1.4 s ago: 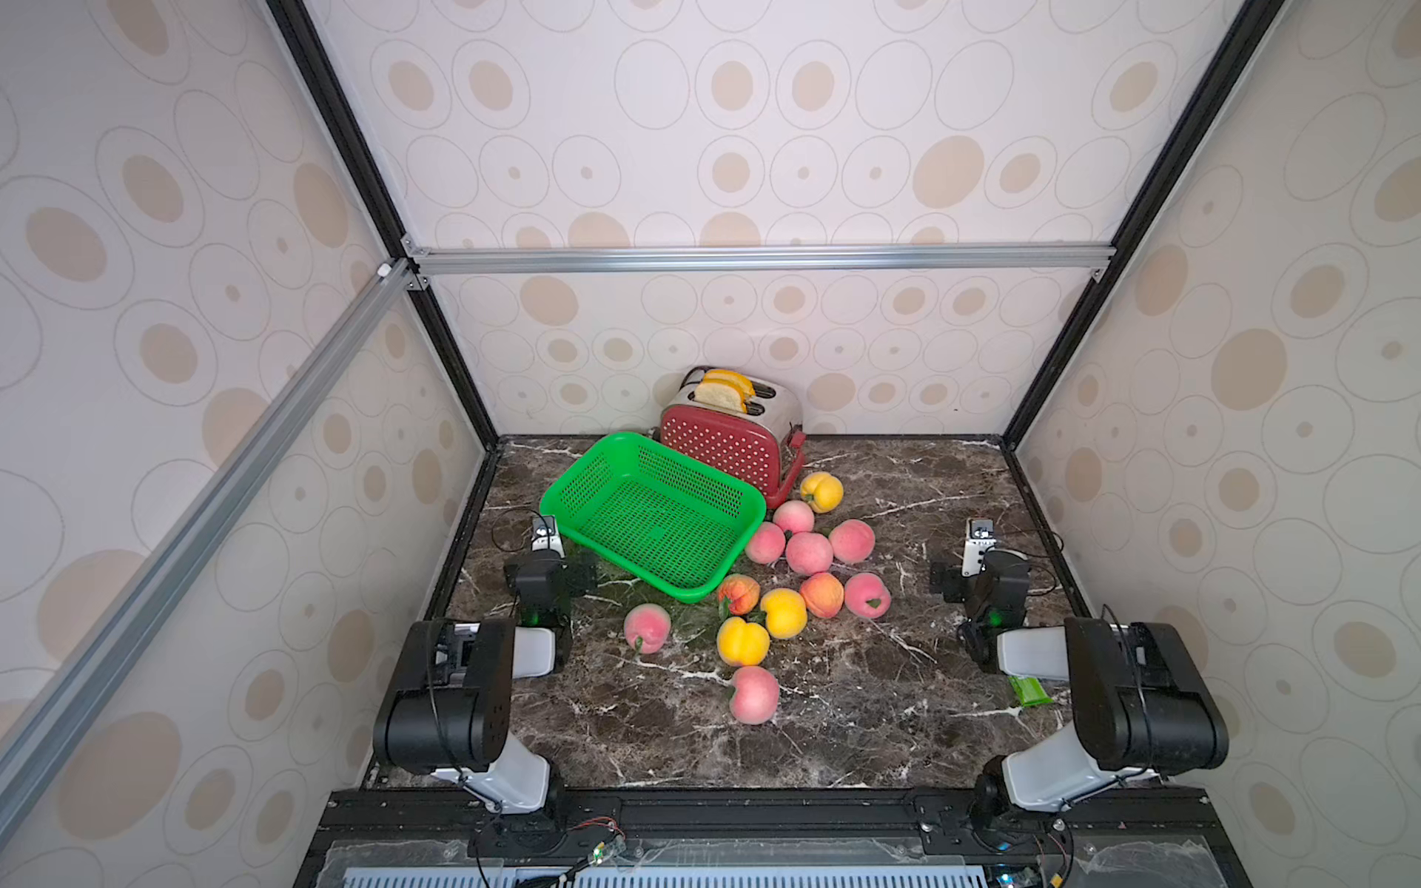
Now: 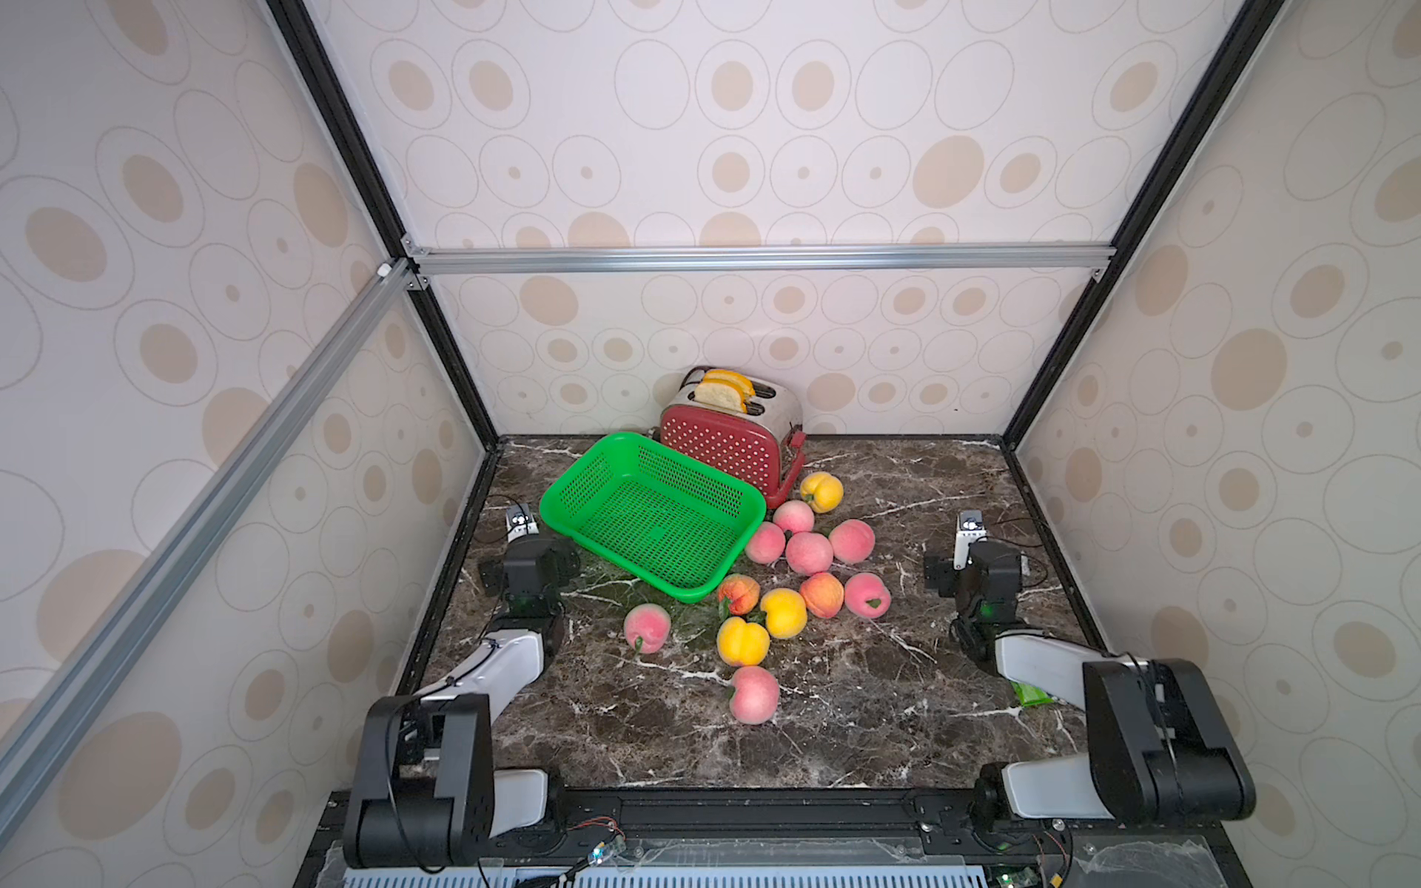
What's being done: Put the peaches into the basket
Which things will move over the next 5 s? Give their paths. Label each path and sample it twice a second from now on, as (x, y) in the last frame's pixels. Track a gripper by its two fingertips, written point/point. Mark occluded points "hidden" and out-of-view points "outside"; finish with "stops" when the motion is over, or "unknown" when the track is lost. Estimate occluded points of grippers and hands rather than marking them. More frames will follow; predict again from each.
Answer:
pink peach with leaf: (646, 628) (646, 628) (646, 628) (646, 628) (646, 628) (646, 628) (660, 607) (674, 586) (681, 570) (685, 556) (688, 557)
robot's left gripper: (500, 554)/(556, 538) (515, 552)/(574, 529) (607, 614)/(663, 606) (621, 626)/(675, 620) (620, 634)/(673, 628) (633, 631)/(671, 626) (641, 641)/(678, 639) (655, 601)/(696, 603) (668, 547)/(706, 551) stops
robot's right gripper: (938, 548)/(995, 552) (921, 526)/(979, 531) (838, 620)/(889, 600) (832, 651)/(881, 623) (837, 654)/(883, 622) (849, 655)/(897, 619) (851, 655)/(899, 618) (845, 658)/(891, 621) (821, 672)/(862, 635) (806, 671)/(843, 635) (806, 669)/(844, 632)

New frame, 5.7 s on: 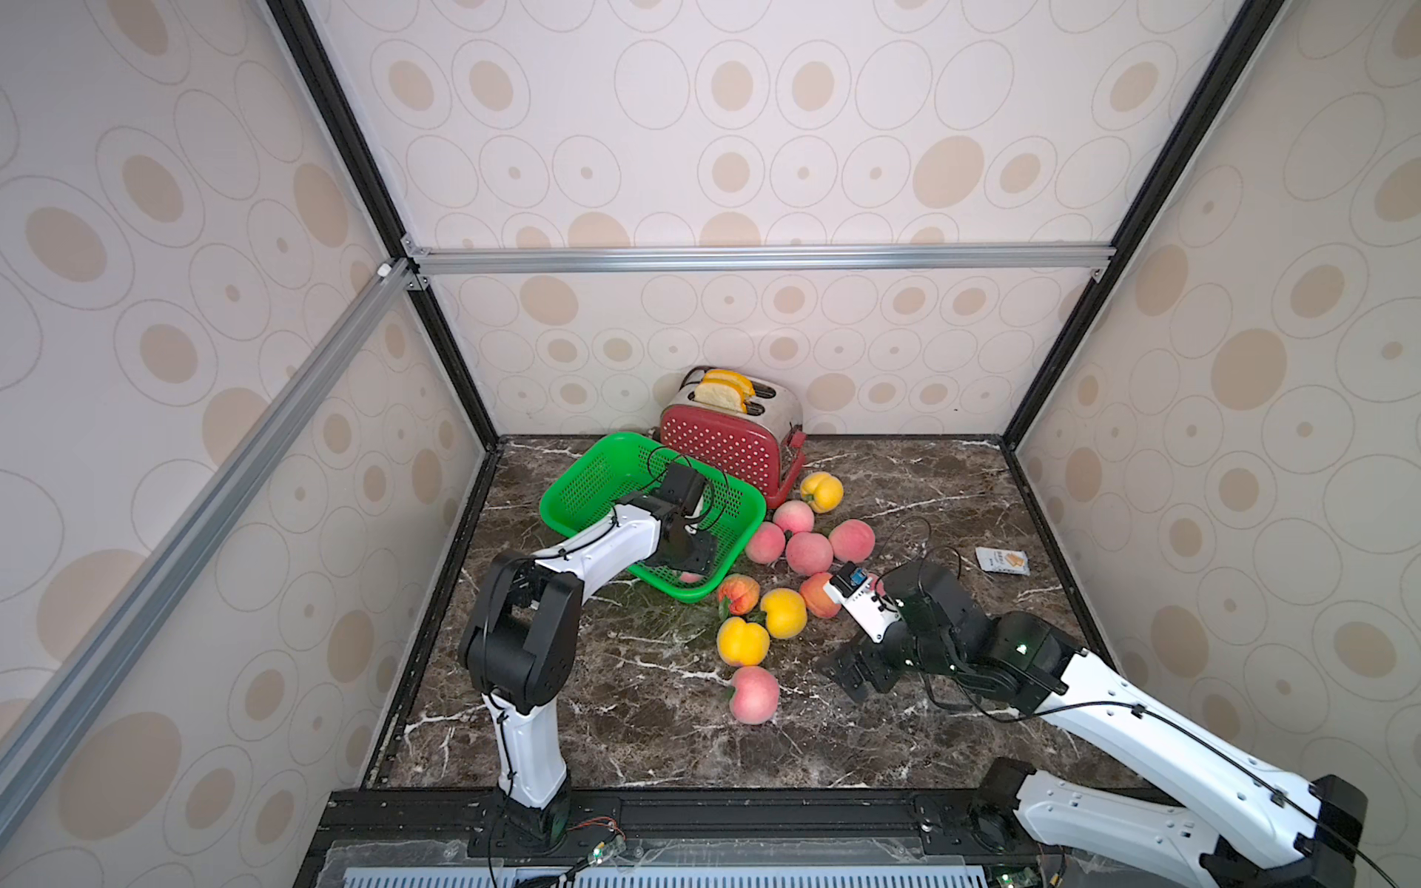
light pink peach: (755, 695) (755, 695) (755, 695) (755, 695) (755, 695) (755, 695) hidden hidden hidden (744, 588) (706, 539)
robot's left gripper: (674, 559)/(709, 562) (671, 558)/(713, 562) (663, 540)/(709, 544) (663, 557)/(716, 571) (687, 640)/(742, 658) (717, 675)/(772, 692) (725, 685)/(779, 700) (736, 686)/(780, 698) (733, 690)/(777, 703) (737, 610)/(783, 621) (689, 538)/(733, 542)
robot's right gripper: (817, 664)/(859, 628) (827, 670)/(869, 633) (828, 674)/(869, 636) (809, 692)/(841, 650) (813, 703)/(849, 671) (811, 698)/(848, 670) (810, 698)/(847, 671) (816, 698)/(852, 670) (822, 696)/(861, 668) (820, 680)/(859, 650) (816, 667)/(855, 634)

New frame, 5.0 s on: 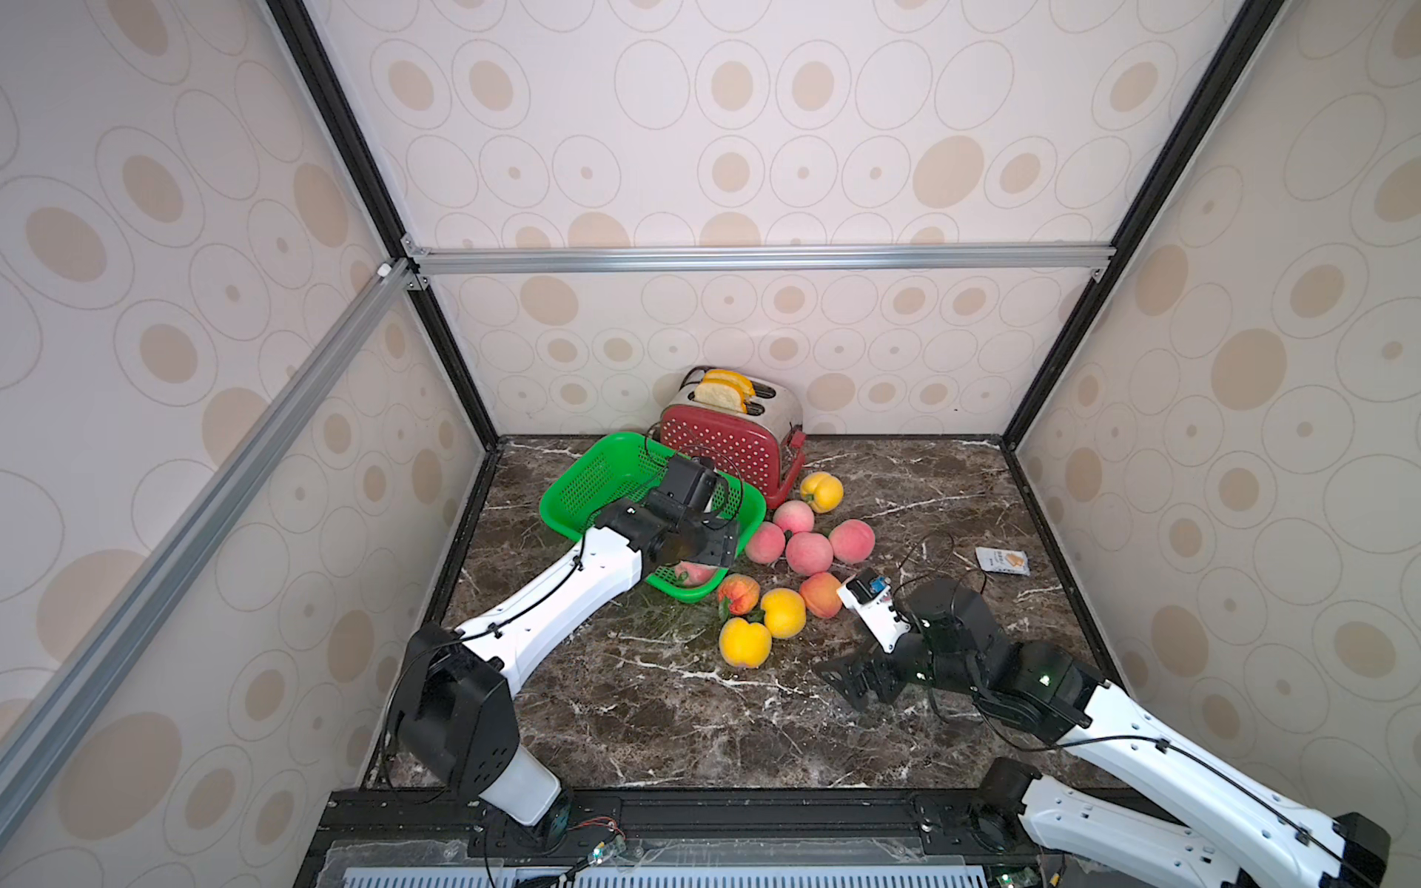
light pink peach: (706, 539) (675, 531) (664, 539) (664, 539) (675, 532) (686, 524) stops
robot's left gripper: (689, 538)/(733, 542) (658, 527)/(700, 525) (645, 540)/(684, 537) (644, 541)/(686, 537) (644, 541)/(690, 536) (639, 530)/(689, 526) (664, 563)/(720, 574) (696, 607)/(750, 622) (721, 627)/(773, 643) (718, 636)/(769, 653) (723, 640)/(763, 654)
robot's right gripper: (816, 667)/(855, 634) (792, 637)/(831, 601) (784, 634)/(822, 597) (791, 641)/(829, 603) (807, 649)/(845, 612) (820, 648)/(861, 612) (845, 629)/(892, 604) (862, 631)/(911, 620) (853, 644)/(897, 632) stops

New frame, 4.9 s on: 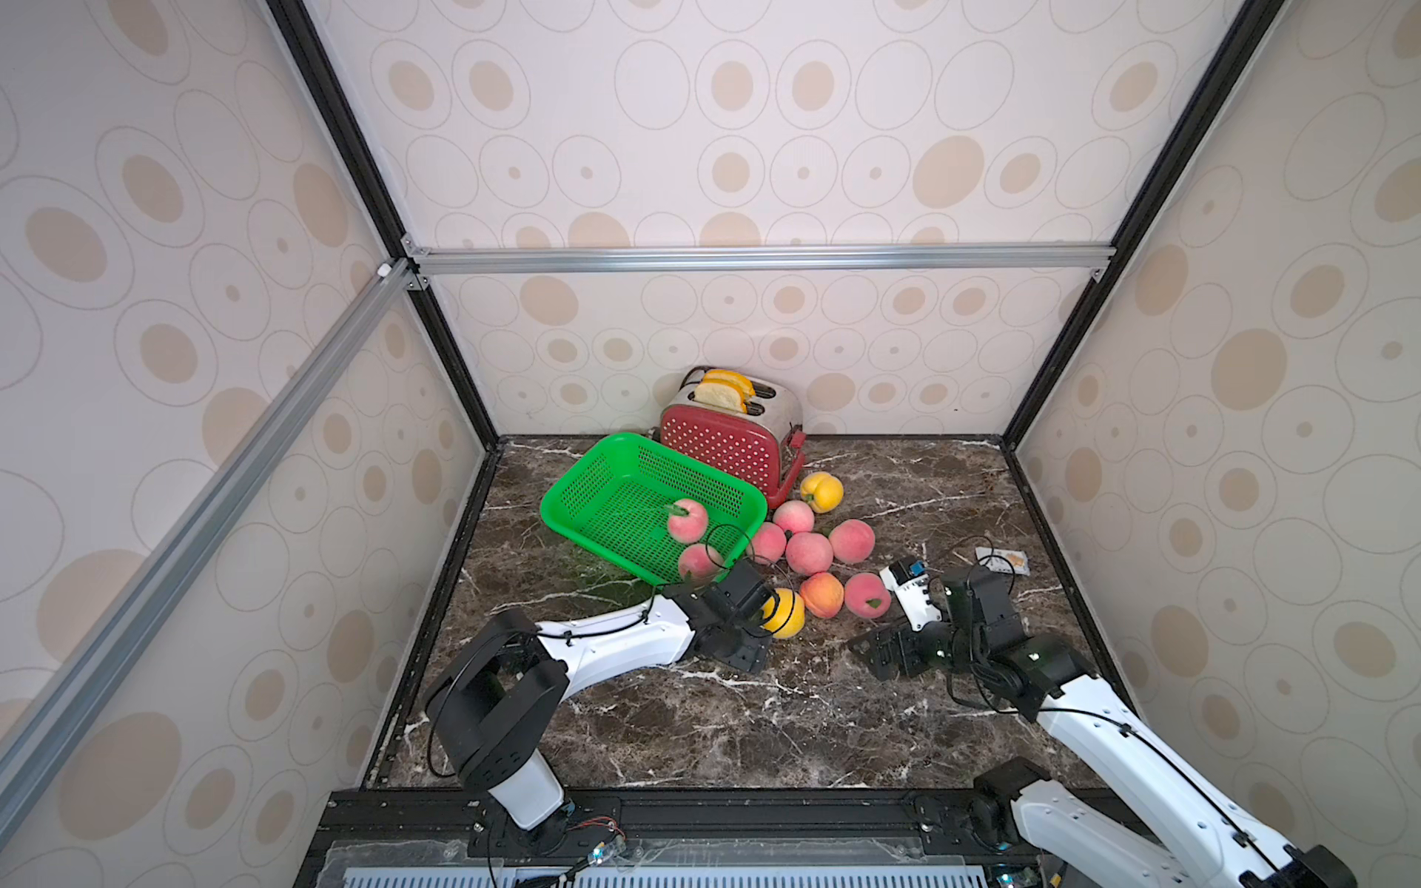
yellow peach: hidden hidden (726, 579) hidden hidden (657, 534) (656, 540) (652, 547) hidden hidden (644, 542)
robot's left gripper: (723, 640)/(763, 653) (725, 637)/(766, 652) (699, 576)/(742, 590) (651, 537)/(692, 542) (639, 525)/(679, 526) (639, 535)/(678, 537) (638, 542)/(680, 544) (636, 548)/(682, 550) (635, 541)/(682, 543) (670, 563)/(720, 574) (683, 579)/(733, 593)
robot's right gripper: (850, 642)/(894, 631) (853, 640)/(897, 630) (853, 640)/(897, 629) (856, 641)/(901, 629) (850, 627)/(894, 613) (852, 625)/(896, 611) (854, 625)/(897, 610) (852, 620)/(895, 607) (848, 616)/(893, 605) (851, 607)/(899, 600) (853, 595)/(899, 594)

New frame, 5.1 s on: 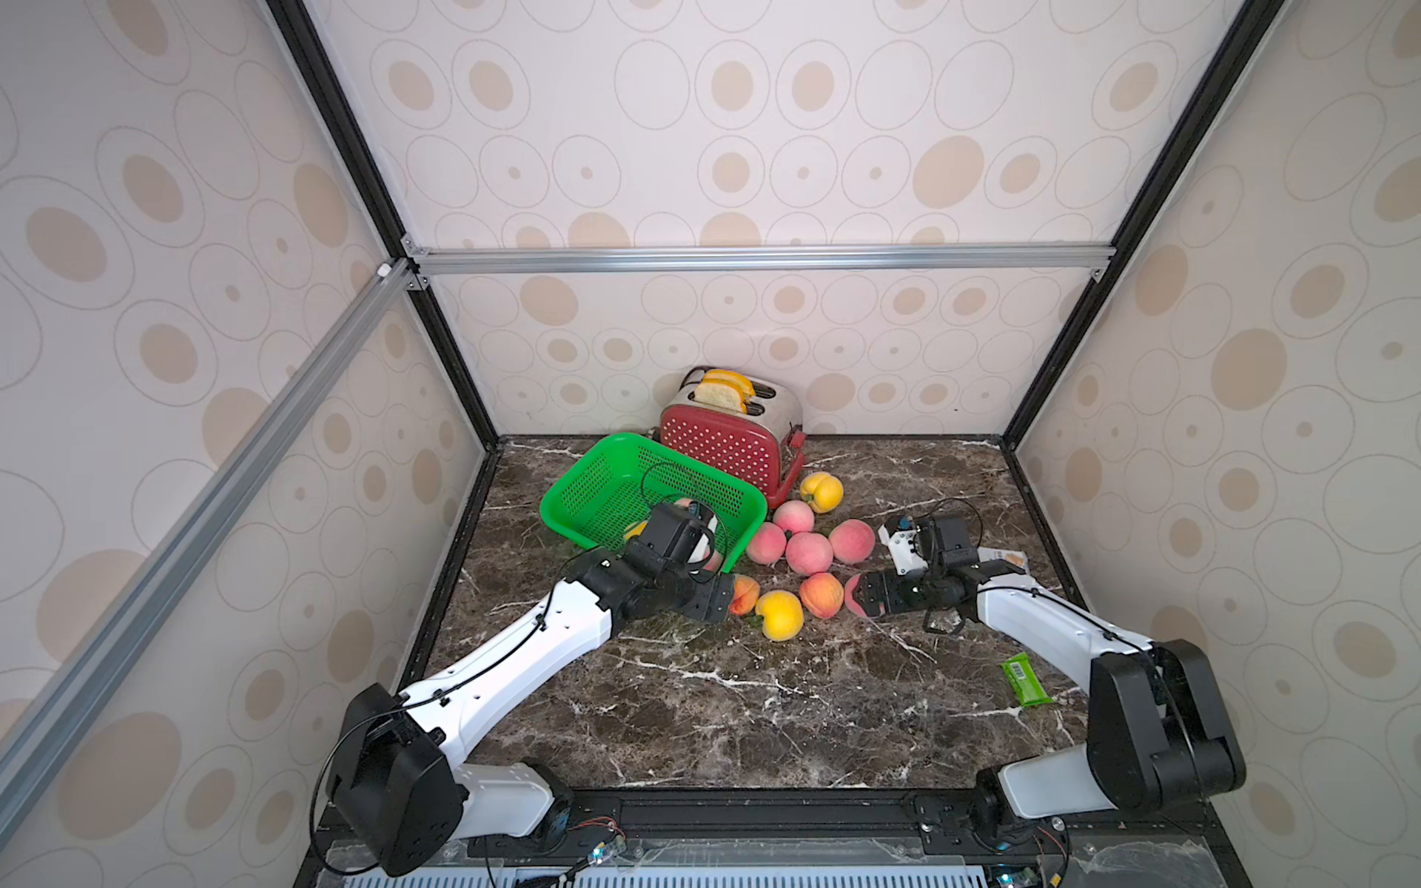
dark pink peach with leaf: (866, 595) (867, 594) (870, 589) (855, 571) (800, 537) (751, 512) (727, 518) stops
robot's left gripper: (682, 581)/(733, 594) (682, 583)/(732, 596) (685, 585)/(735, 597) (688, 584)/(738, 596) (669, 577)/(724, 587) (650, 584)/(705, 589) (647, 585)/(702, 590) (647, 589)/(702, 594) (647, 593)/(702, 598) (676, 601)/(730, 608) (718, 618)/(770, 628)
robot's right gripper: (854, 593)/(899, 594) (850, 595)/(888, 597) (853, 594)/(887, 595) (855, 580)/(889, 577) (787, 530)/(818, 517) (737, 518)/(766, 504) (714, 530)/(742, 513) (716, 533)/(748, 513) (718, 535)/(752, 513) (776, 563)/(817, 539) (826, 612)/(871, 591)

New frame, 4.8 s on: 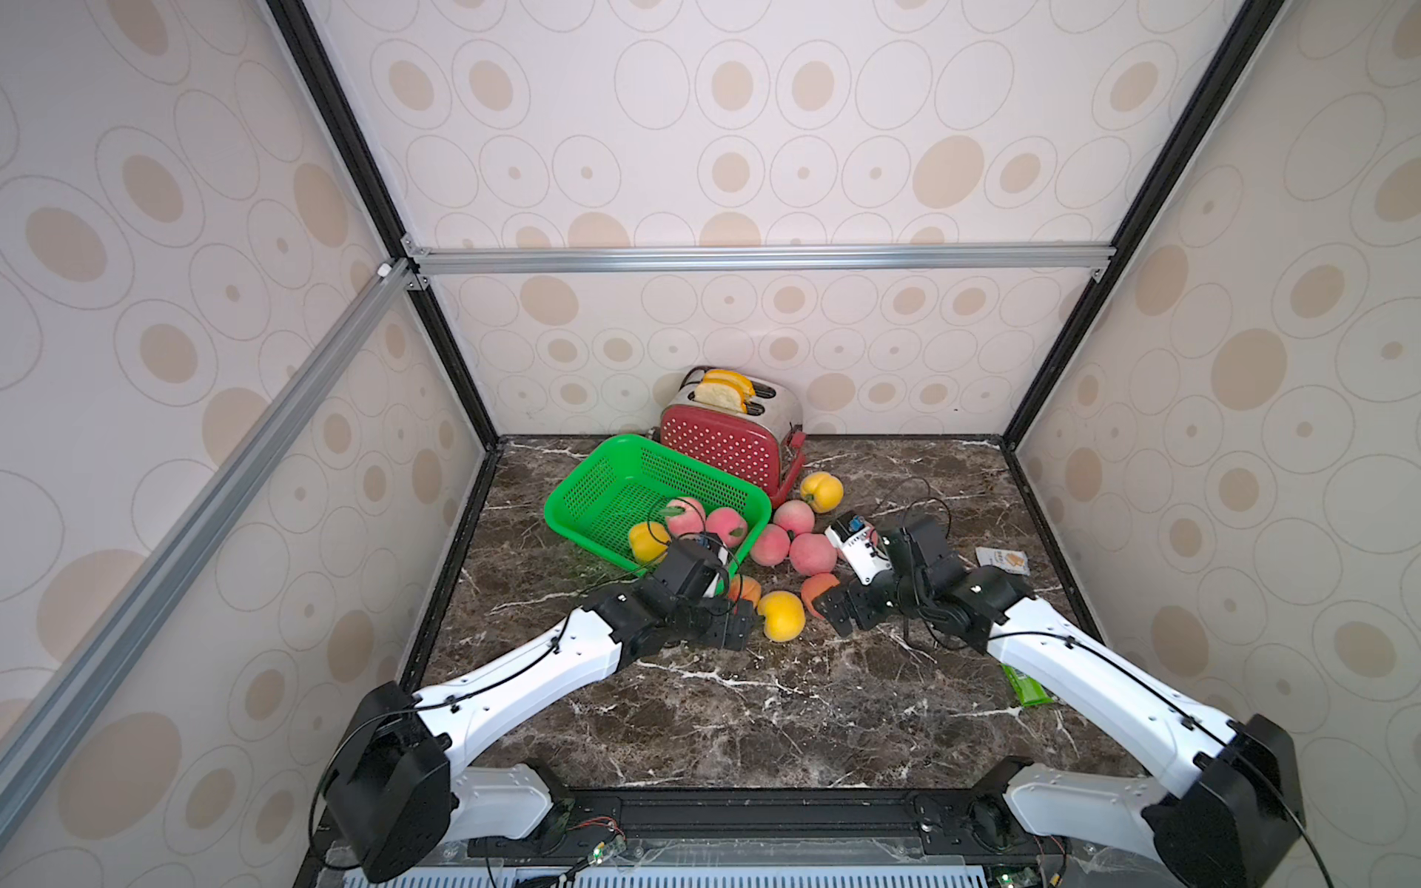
yellow peach: (779, 615) (779, 615) (779, 616) (780, 619) (784, 622) (786, 623) hidden hidden (658, 491) (624, 495) (612, 507)
robot's left gripper: (703, 614)/(756, 622) (728, 613)/(780, 625) (749, 599)/(800, 616) (765, 599)/(814, 619) (768, 606)/(813, 627) (772, 610)/(810, 629) (771, 587)/(810, 606) (712, 524)/(752, 533) (632, 486)/(672, 487) (600, 494)/(640, 493) (588, 503)/(627, 500)
robot's right gripper: (814, 602)/(858, 580) (841, 636)/(888, 618) (854, 648)/(903, 631) (855, 652)/(903, 638) (857, 650)/(904, 638) (860, 649)/(908, 636) (861, 650)/(909, 638) (853, 652)/(899, 636) (843, 643)/(886, 622) stops

